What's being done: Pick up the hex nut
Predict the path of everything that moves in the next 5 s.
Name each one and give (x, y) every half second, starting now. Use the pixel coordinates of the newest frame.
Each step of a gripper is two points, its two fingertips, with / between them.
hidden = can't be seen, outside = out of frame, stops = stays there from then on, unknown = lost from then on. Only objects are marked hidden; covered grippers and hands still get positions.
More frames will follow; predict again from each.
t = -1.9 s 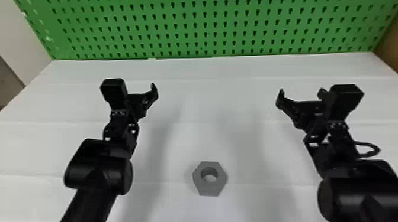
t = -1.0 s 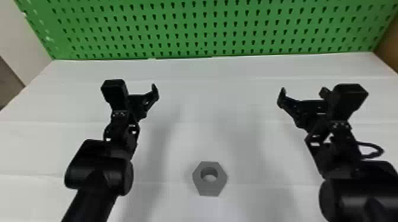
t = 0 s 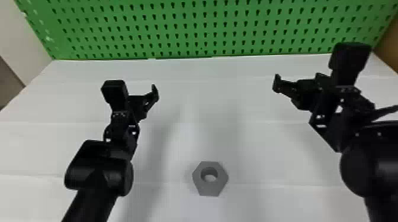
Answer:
robot's left gripper: (124, 87)/(156, 86) (123, 87)/(155, 86) (123, 86)/(155, 85) (123, 85)/(155, 84) (122, 84)/(154, 83) (118, 82)/(151, 82) (117, 80)/(149, 80) stops
robot's right gripper: (276, 79)/(314, 78) (266, 86)/(302, 84) (259, 99)/(293, 93) (243, 98)/(276, 90) (227, 111)/(257, 101) (215, 132)/(242, 118) (209, 150)/(234, 134) (208, 163)/(232, 146) (211, 172)/(235, 154) (212, 178)/(235, 160) (213, 181)/(236, 164)

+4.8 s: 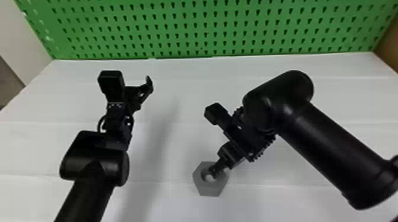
gray hex nut: (210, 179) (216, 178) (220, 175) (221, 171) (219, 157) (227, 136) (238, 115) (260, 97) (285, 84) (295, 84) (299, 87)
robot's left gripper: (117, 77)/(150, 77) (117, 77)/(149, 76) (116, 77)/(149, 76) (116, 77)/(148, 77) (116, 79)/(148, 78) (116, 81)/(148, 80) (116, 83)/(149, 82) (117, 84)/(149, 83) (119, 85)/(151, 84) (121, 85)/(152, 84) (122, 85)/(154, 84)
robot's right gripper: (212, 179)/(236, 162) (218, 180)/(233, 168) (224, 176)/(229, 172) (224, 173)/(229, 170) (222, 157)/(227, 154) (228, 141)/(234, 140) (243, 117)/(249, 117) (264, 98)/(270, 98) (293, 82)/(301, 83) (302, 83)/(310, 83) (307, 87)/(315, 87)

